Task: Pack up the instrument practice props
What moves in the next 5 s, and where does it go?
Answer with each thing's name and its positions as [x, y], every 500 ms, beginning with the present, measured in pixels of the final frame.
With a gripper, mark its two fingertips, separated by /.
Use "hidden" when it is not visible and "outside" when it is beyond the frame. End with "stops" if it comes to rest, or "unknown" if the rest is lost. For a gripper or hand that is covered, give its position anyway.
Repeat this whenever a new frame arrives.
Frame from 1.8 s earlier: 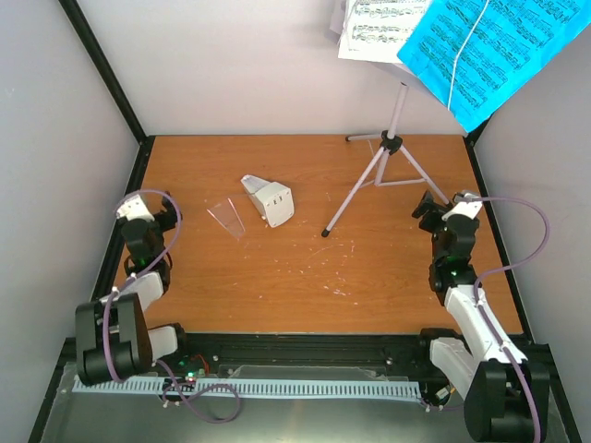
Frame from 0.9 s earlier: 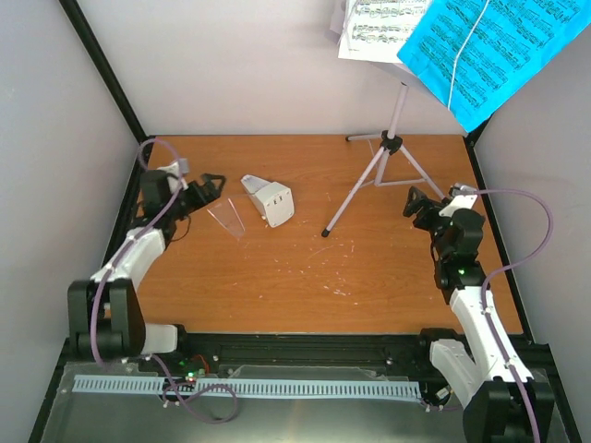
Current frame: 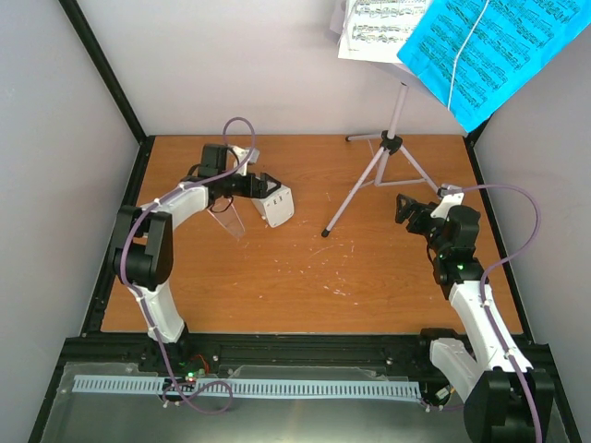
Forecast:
white metronome: [270, 200] [270, 200] [273, 200] [278, 220] [292, 251] [298, 261] [298, 261] [292, 262] [281, 264] stops
robot's left gripper: [261, 184]/[281, 186] [264, 184]/[282, 190] [269, 188]/[284, 195] [271, 199]/[285, 208] [294, 239]/[305, 252] [296, 229]/[312, 250] [258, 225]/[283, 228] [247, 222]/[274, 223] [246, 220]/[274, 222] [277, 213]/[302, 219] [289, 225]/[315, 231]
robot's right gripper: [399, 196]/[429, 204] [399, 196]/[429, 203] [398, 196]/[429, 203] [398, 197]/[429, 204] [393, 199]/[422, 205] [383, 200]/[408, 205] [331, 234]/[342, 234] [318, 252]/[324, 251] [296, 270]/[304, 268] [315, 239]/[340, 232] [374, 224]/[409, 227]

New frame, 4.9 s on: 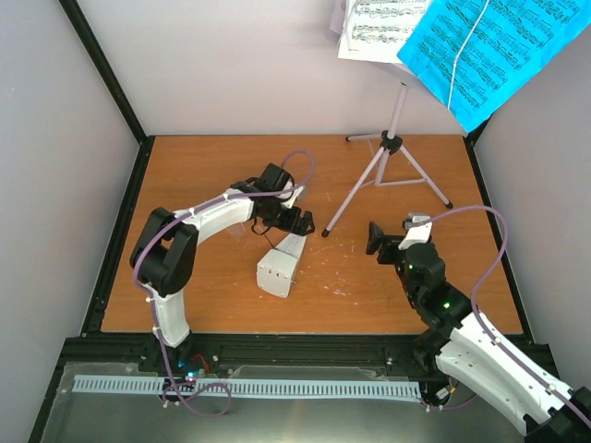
white metronome: [281, 265] [280, 265] [279, 266] [279, 267] [278, 265] [282, 267] [284, 269] [286, 268] [295, 260] stops
robot's left gripper: [288, 224]/[314, 231] [290, 232]/[317, 240] [296, 238]/[319, 249] [294, 241]/[311, 250] [294, 231]/[309, 242] [305, 235]/[317, 250] [304, 237]/[316, 253] [304, 237]/[317, 254] [286, 214]/[306, 241] [250, 224]/[270, 231] [248, 234]/[268, 235]
robot's right gripper: [371, 223]/[407, 225] [380, 232]/[416, 236] [383, 233]/[420, 238] [384, 234]/[421, 240] [362, 229]/[395, 232] [318, 233]/[340, 232] [303, 236]/[321, 235] [299, 239]/[308, 238] [305, 227]/[314, 222] [293, 239]/[300, 228] [284, 247]/[297, 224]

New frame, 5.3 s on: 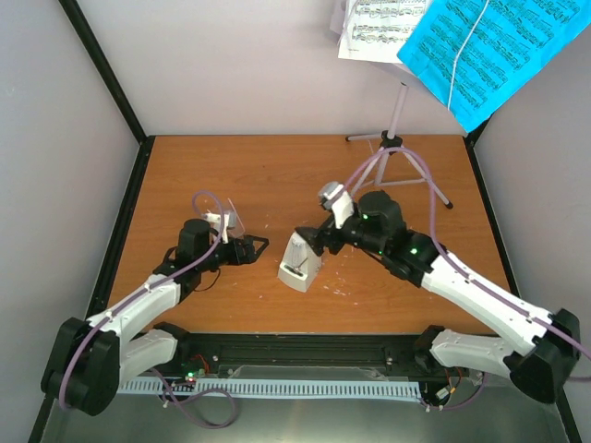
robot's left gripper: [245, 242]/[267, 241] [251, 259]/[273, 255] [258, 260]/[280, 258] [241, 224]/[268, 221] [265, 174]/[283, 180] [276, 204]/[288, 209] [279, 214]/[290, 218] [281, 214]/[290, 219] [283, 215]/[290, 221] [289, 221]/[295, 228] [291, 224]/[297, 231]
robot's right gripper: [297, 229]/[322, 204] [323, 262]/[340, 260] [313, 255]/[325, 253] [319, 232]/[343, 226] [302, 233]/[323, 204] [289, 251]/[303, 219] [287, 257]/[301, 226] [288, 254]/[301, 228] [291, 257]/[303, 235] [295, 257]/[305, 238] [295, 252]/[307, 235]

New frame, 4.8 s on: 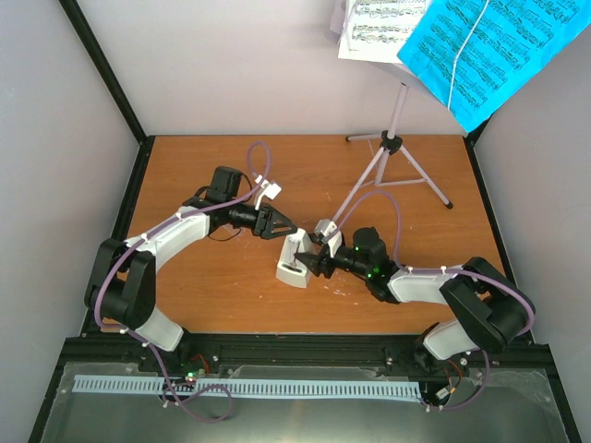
clear plastic metronome cover: [227, 218] [227, 218] [227, 218] [227, 218] hidden [227, 218] [227, 218] [227, 218] [228, 218] [228, 219] [246, 218]
robot's left gripper: [291, 224]/[297, 231] [292, 224]/[297, 231] [291, 223]/[297, 230] [291, 222]/[298, 231] [261, 193]/[281, 206] [234, 218]/[259, 210] [207, 225]/[231, 209] [206, 215]/[220, 206] [210, 219]/[217, 214] [216, 218]/[216, 217] [238, 214]/[239, 213]
robot's right gripper: [295, 254]/[306, 237] [294, 249]/[307, 233] [293, 245]/[307, 230] [290, 242]/[309, 225] [304, 229]/[329, 208] [325, 230]/[356, 216] [326, 246]/[353, 236] [326, 252]/[351, 239] [326, 252]/[351, 240] [328, 249]/[357, 235] [311, 246]/[336, 218]

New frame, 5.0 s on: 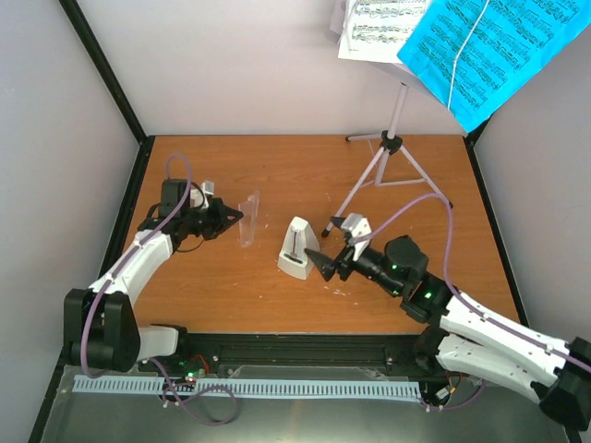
white metronome: [298, 249] [298, 249] [298, 249] [298, 249] [298, 249] [298, 249] [298, 249] [298, 249] [296, 246] [277, 240] [280, 240]
clear plastic metronome cover: [248, 218] [254, 233] [254, 238] [254, 240] [254, 238] [286, 225] [337, 227] [351, 244] [349, 253] stops
robot's left gripper: [241, 216]/[241, 216] [249, 235]/[250, 234] [250, 244]/[250, 244] [250, 244]/[250, 244] [248, 246]/[251, 236] [244, 230]/[254, 211] [275, 208]/[297, 210] [294, 220]/[317, 228] [290, 217]/[307, 223] [266, 213]/[284, 216] [268, 215]/[302, 218]
robot's right gripper: [306, 249]/[331, 219] [260, 281]/[278, 241] [244, 277]/[257, 239] [241, 265]/[249, 240] [241, 253]/[247, 237] [264, 232]/[280, 214] [332, 216]/[353, 205] [351, 241]/[370, 236] [348, 245]/[367, 240] stops

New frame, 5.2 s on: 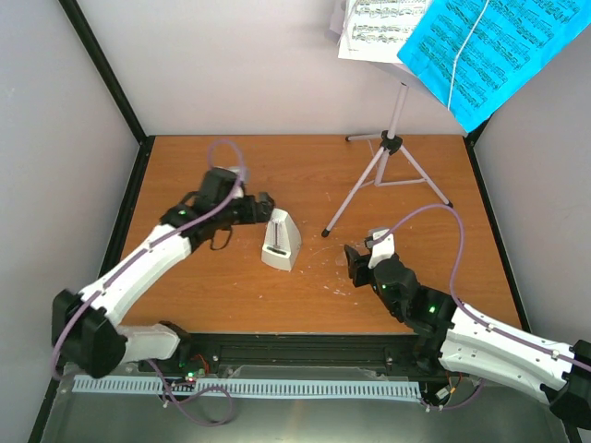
white metronome: [281, 240] [281, 240] [281, 240] [287, 241] [296, 243] stops
clear plastic metronome cover: [349, 253] [347, 256] [344, 256] [345, 256] [344, 255] [331, 249] [311, 252] stops
robot's left gripper: [242, 206]/[274, 204] [226, 242]/[249, 228] [236, 250]/[258, 236] [251, 259]/[269, 251] [274, 267]/[290, 262] [264, 197]/[282, 198] [280, 209]/[289, 210] [285, 210]/[293, 211] [289, 210]/[298, 212] [294, 212]/[300, 214] [293, 212]/[300, 214]
robot's right gripper: [348, 245]/[367, 241] [345, 248]/[363, 243] [343, 247]/[361, 242] [343, 247]/[362, 243] [343, 246]/[362, 241] [327, 243]/[344, 236] [303, 253]/[321, 244] [301, 252]/[319, 244] stops

